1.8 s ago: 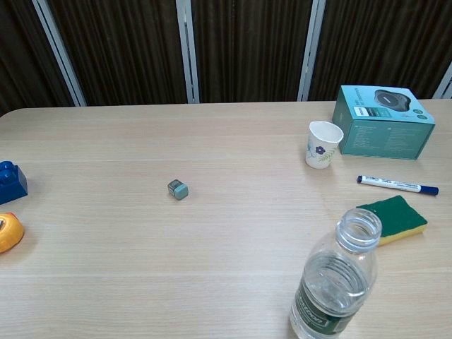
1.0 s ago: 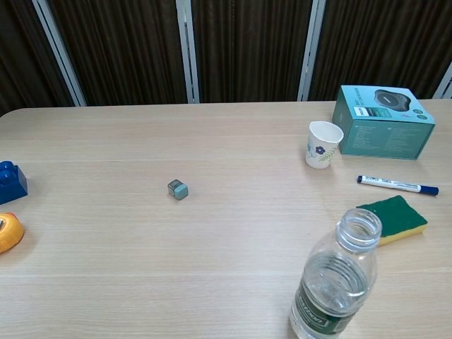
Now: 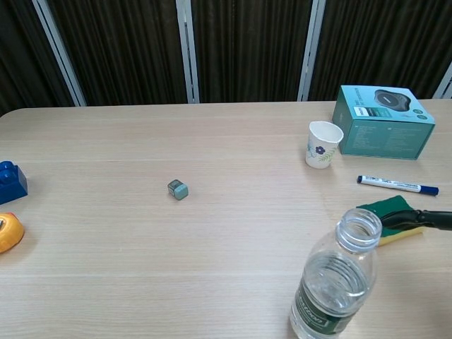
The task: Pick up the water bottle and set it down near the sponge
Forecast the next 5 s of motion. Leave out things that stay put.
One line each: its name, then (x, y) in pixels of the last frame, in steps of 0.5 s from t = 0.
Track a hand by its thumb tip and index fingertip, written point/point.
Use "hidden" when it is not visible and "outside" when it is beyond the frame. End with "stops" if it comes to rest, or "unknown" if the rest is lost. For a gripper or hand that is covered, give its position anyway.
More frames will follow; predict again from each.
clear water bottle with green label: (333, 281) (333, 281) (333, 281) (333, 281) (333, 281) (342, 273) (375, 216) (413, 156) (431, 134) (419, 138) (406, 136)
right robot hand: (451, 335)/(378, 221) (430, 338)/(347, 230) (395, 338)/(309, 243) (364, 338)/(285, 242) (351, 338)/(281, 264) (338, 324)/(297, 280) (355, 254)/(336, 233) (391, 186)/(382, 163) (414, 160)/(411, 130) (406, 161)/(405, 131) (392, 157)/(393, 126)

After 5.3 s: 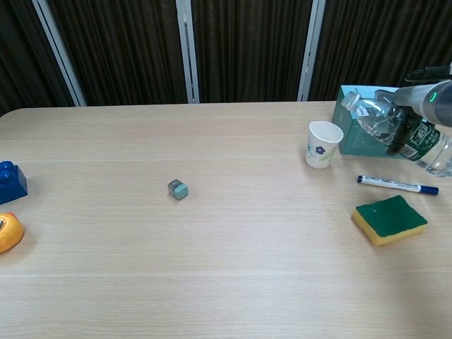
clear water bottle with green label: (401, 133) (399, 131) (400, 129) (402, 127) (403, 125) (402, 124) (409, 119) (436, 105) (424, 115) (372, 157) (324, 188)
right robot hand: (386, 153)/(388, 122) (390, 152)/(388, 120) (397, 151)/(392, 119) (402, 149)/(395, 118) (403, 148)/(395, 117) (398, 145)/(394, 115) (390, 139)/(394, 110) (410, 127)/(412, 103) (397, 140)/(394, 126) (348, 189)/(339, 178) (304, 224)/(293, 207)

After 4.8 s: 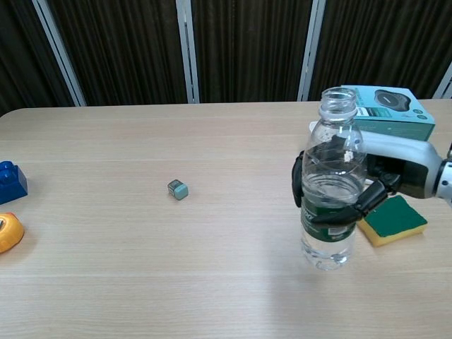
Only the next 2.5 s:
clear water bottle with green label: (332, 185) (312, 194) (319, 185) (323, 181) (326, 178) (328, 178)
right robot hand: (311, 221)/(298, 206) (293, 227)/(286, 209) (298, 212)/(295, 196) (309, 211)/(293, 163) (328, 211)/(303, 144) (347, 214)/(318, 145)

